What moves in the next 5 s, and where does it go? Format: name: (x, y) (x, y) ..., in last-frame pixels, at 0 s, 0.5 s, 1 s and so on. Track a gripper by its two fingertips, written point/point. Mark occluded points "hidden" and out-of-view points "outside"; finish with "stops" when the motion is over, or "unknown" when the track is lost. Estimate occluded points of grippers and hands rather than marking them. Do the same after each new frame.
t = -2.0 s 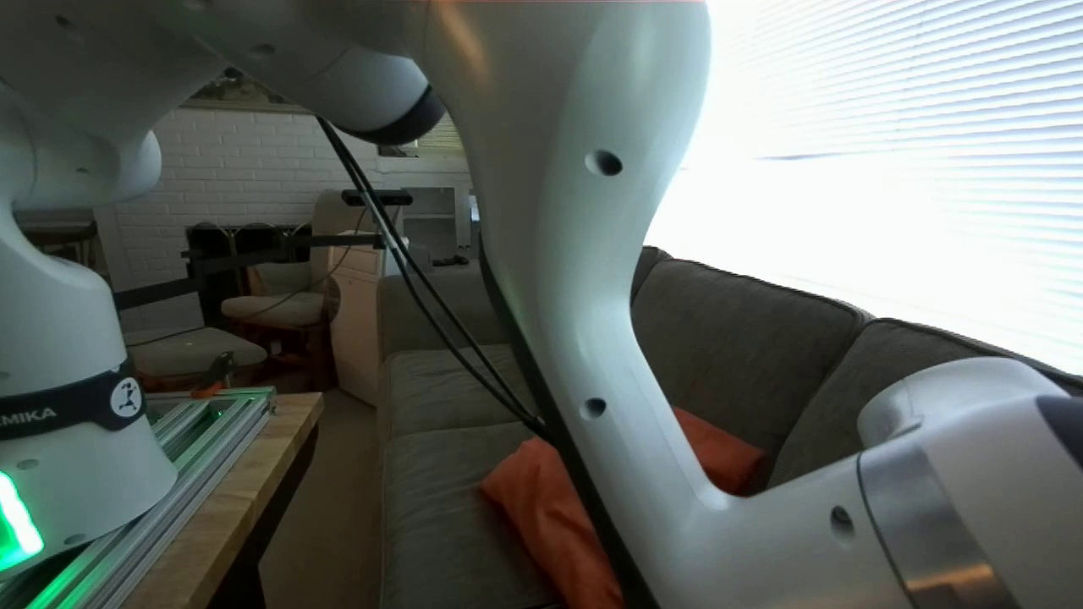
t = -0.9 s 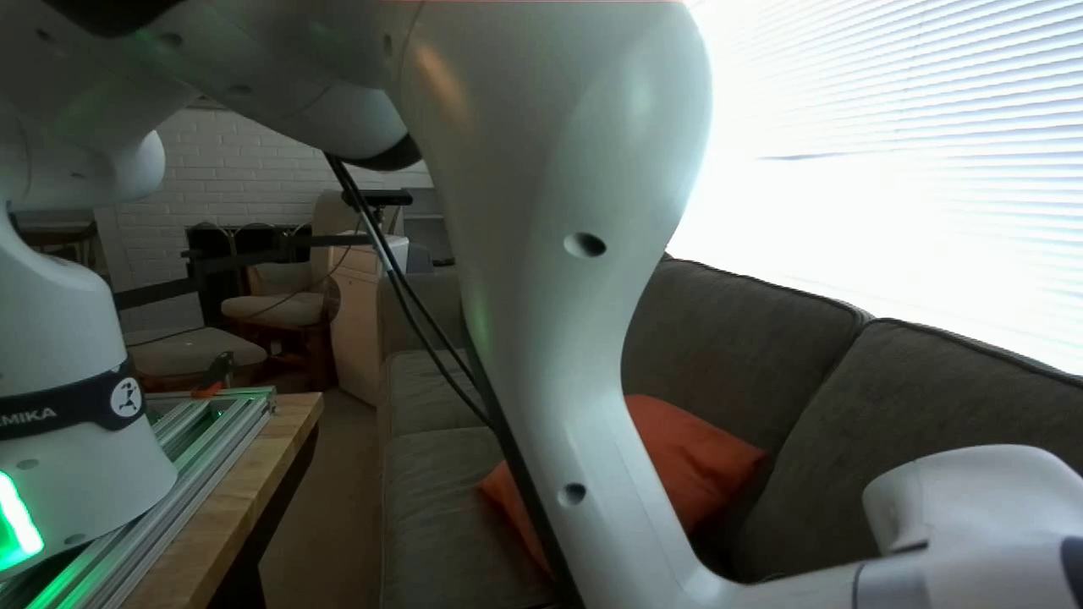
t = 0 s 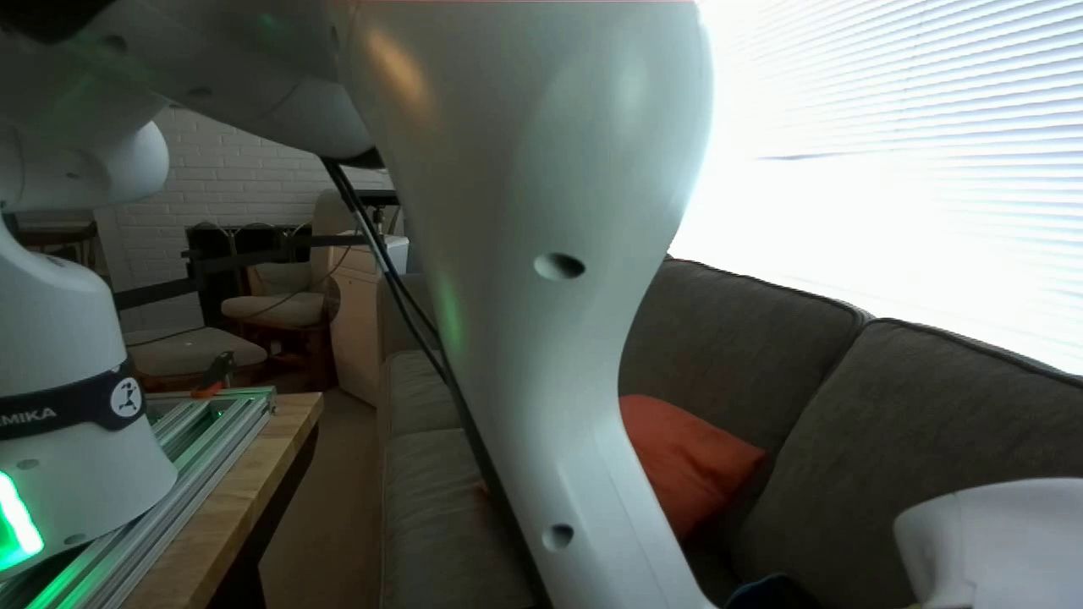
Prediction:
gripper: outside outside outside outside outside outside (1059, 471)/(1017, 425) outside outside/(1037, 394) (903, 406)/(855, 370) (768, 401)/(724, 366)

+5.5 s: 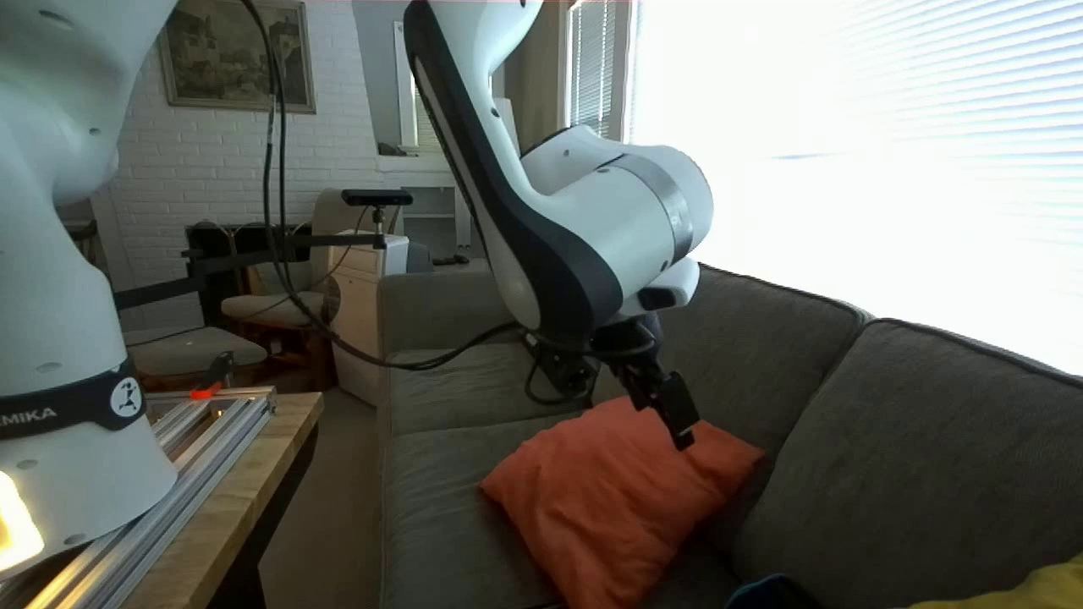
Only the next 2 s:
gripper: (681, 444)/(642, 408) (668, 459)/(629, 421) (592, 462)/(554, 420) (631, 394)/(572, 369) (697, 321)/(635, 306)

